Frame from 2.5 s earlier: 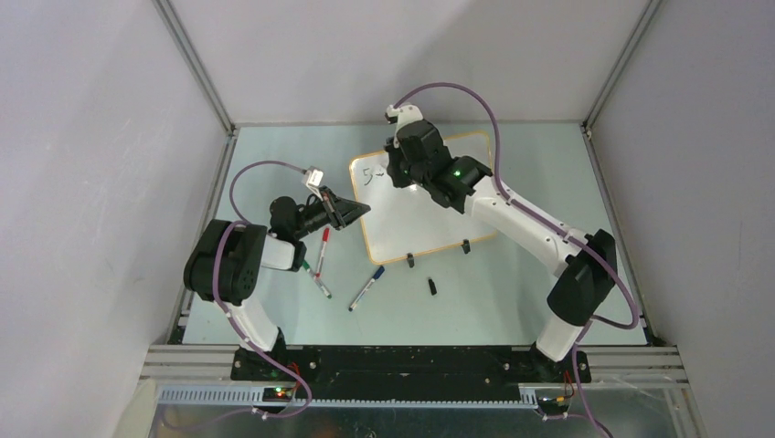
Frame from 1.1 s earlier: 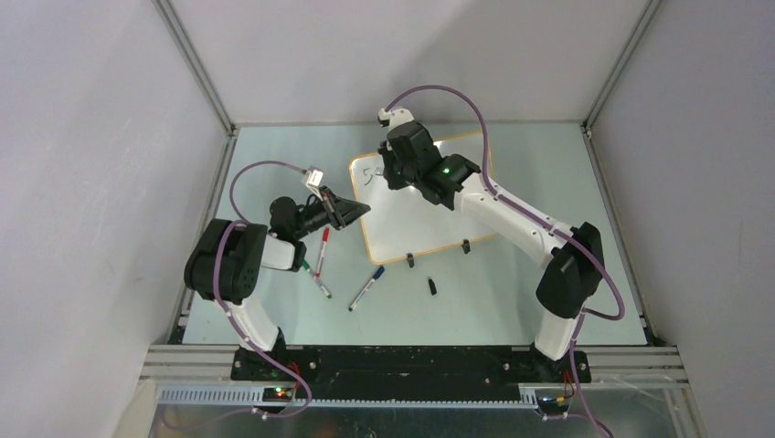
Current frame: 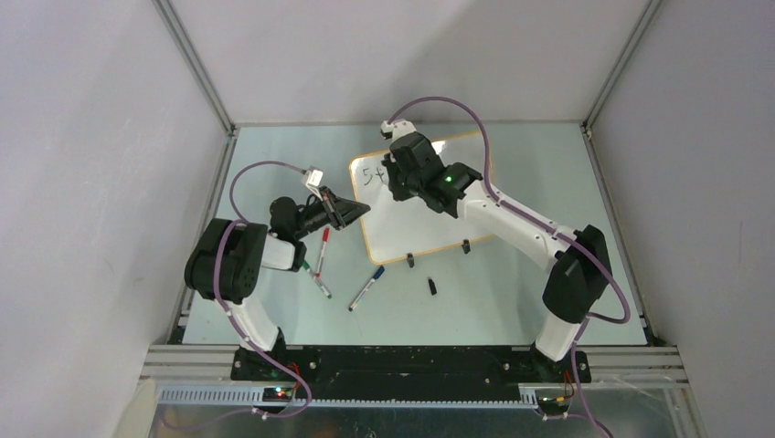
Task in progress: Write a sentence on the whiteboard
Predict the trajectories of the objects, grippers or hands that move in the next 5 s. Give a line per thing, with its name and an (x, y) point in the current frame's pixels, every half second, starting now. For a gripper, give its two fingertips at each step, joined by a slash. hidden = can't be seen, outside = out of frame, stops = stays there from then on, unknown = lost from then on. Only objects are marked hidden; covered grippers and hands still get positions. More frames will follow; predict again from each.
black marker: (390, 184) (391, 184) (397, 186) (403, 189) (410, 191) (411, 185) (413, 179) (446, 171) (523, 166) (512, 181) (503, 194)
robot's right gripper: (394, 185)/(395, 184) (395, 185)/(397, 185) (396, 184)/(398, 184) (404, 179)/(406, 178) (411, 190)/(413, 189) (412, 185)/(414, 184) (409, 180)/(411, 179) (445, 163)/(446, 162) (528, 162)/(530, 163) (500, 187)/(501, 187) (508, 197)/(509, 197)

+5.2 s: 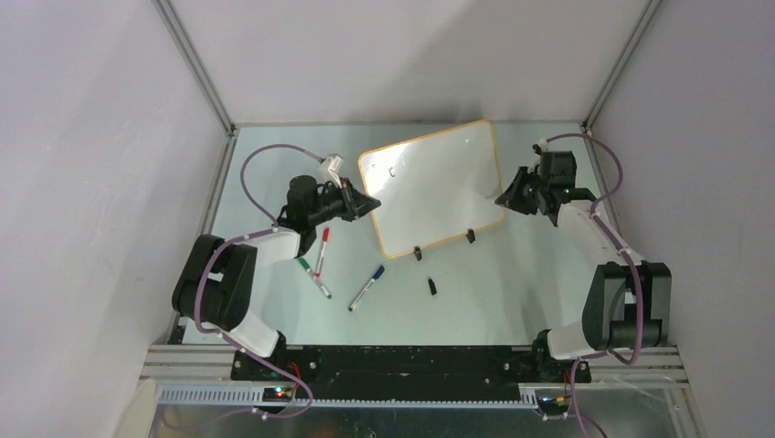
black marker: (500, 200) (467, 187) (434, 174) (408, 166) (410, 169) stops
robot's right gripper: (500, 201)/(501, 202) (488, 178)/(490, 178) (418, 168)/(419, 167) (408, 165)/(409, 165) (409, 172)/(411, 171) stops

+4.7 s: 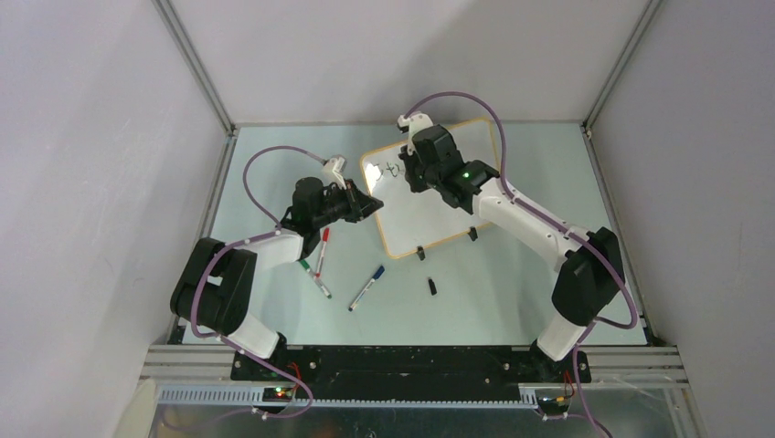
robot's right gripper: (410, 175)/(412, 174) (409, 173)/(411, 173) (412, 170)/(414, 169) (412, 169)/(414, 168) (421, 164)/(423, 164) (417, 170)/(419, 169) (416, 167)/(418, 166) (417, 166)/(418, 166) (417, 169)/(418, 169) (420, 171)/(421, 170) (420, 163)/(421, 162)

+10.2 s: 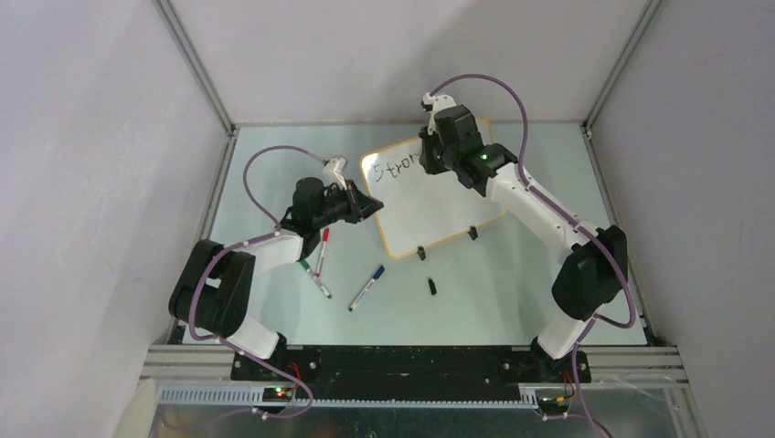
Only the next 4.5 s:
black marker: (421, 157) (423, 160) (426, 166) (434, 163) (440, 160) (440, 158) (434, 159) (430, 158) stops
robot's right gripper: (425, 159)/(426, 159) (426, 161)/(428, 161) (429, 167)/(431, 166) (439, 158)/(440, 158) (442, 159)/(444, 159) (442, 159)/(444, 158) (433, 158)/(435, 158) (432, 159)/(434, 159) stops

